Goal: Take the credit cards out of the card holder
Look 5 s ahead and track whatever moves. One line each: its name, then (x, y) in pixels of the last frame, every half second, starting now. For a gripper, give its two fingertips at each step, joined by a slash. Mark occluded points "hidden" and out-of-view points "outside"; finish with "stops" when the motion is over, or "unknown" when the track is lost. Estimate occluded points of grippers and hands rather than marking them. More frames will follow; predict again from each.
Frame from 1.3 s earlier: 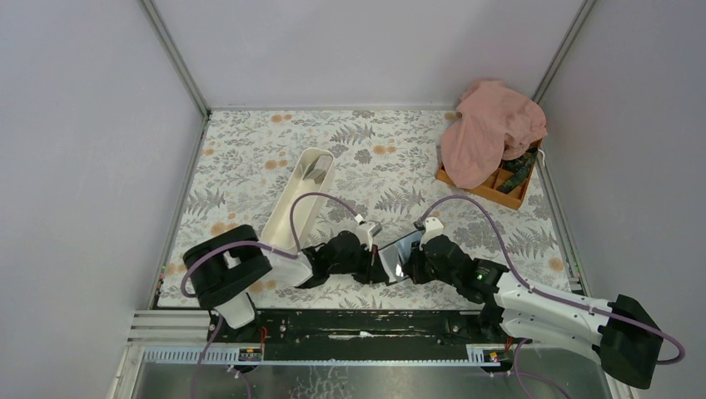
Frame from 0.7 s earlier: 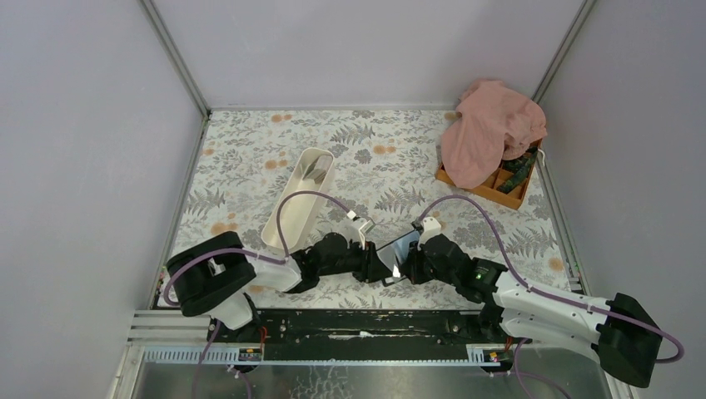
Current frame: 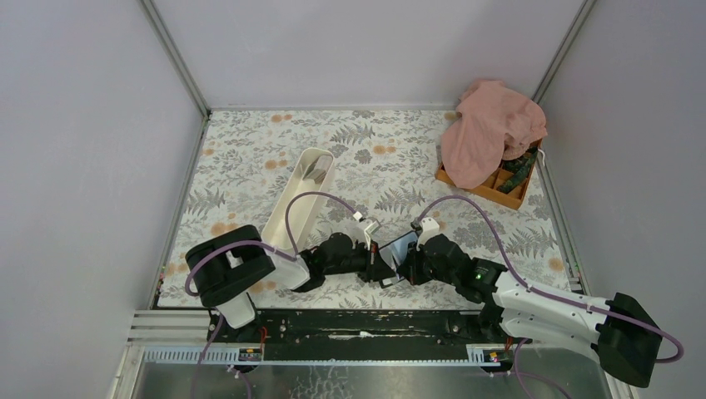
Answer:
black card holder with blue lining: (398, 258) (397, 256) (398, 256) (392, 248) (388, 244) stops
black credit card: (399, 265) (397, 264) (397, 263) (400, 263) (405, 254) (396, 246) (376, 241) (371, 238) (369, 238) (372, 238) (370, 230)
robot's left gripper: (396, 275)/(396, 275) (392, 273)/(392, 273) (387, 268)/(387, 268) (383, 264)/(383, 264) (379, 245)/(395, 252) (348, 232)/(365, 233) (358, 223)/(368, 233) (366, 232)/(371, 244) (365, 231)/(370, 242) (362, 230)/(363, 233) (360, 230)/(360, 230)
robot's right gripper: (398, 269)/(398, 269) (399, 267)/(399, 267) (400, 266)/(400, 266) (409, 268)/(409, 268) (415, 259)/(415, 259) (407, 251)/(407, 251) (384, 250)/(384, 250) (382, 246)/(382, 246) (381, 246)/(381, 246) (384, 247)/(384, 247) (385, 250)/(389, 244)

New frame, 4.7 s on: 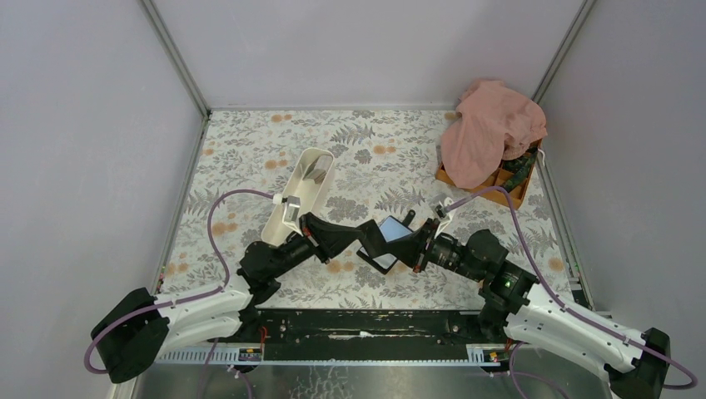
black credit card: (373, 238) (367, 224) (328, 175) (307, 163) (311, 151) (314, 142) (312, 146) (312, 157) (313, 165) hidden (312, 169)
robot's left gripper: (362, 232)/(362, 232) (358, 221)/(358, 221) (326, 174)/(326, 174) (304, 153)/(304, 153) (309, 144)/(309, 144) (311, 136)/(311, 136) (309, 139)/(309, 139) (306, 144)/(312, 146) (296, 139)/(322, 150) (310, 146)/(335, 145) (289, 178)/(314, 174)
robot's right gripper: (385, 246)/(385, 246) (386, 252)/(395, 241) (391, 251)/(403, 241) (386, 253)/(399, 242) (384, 248)/(397, 238) (384, 246)/(397, 237) (383, 248)/(395, 239) (385, 248)/(397, 239) (387, 246)/(399, 238) (390, 231)/(412, 223) (405, 227)/(430, 222)

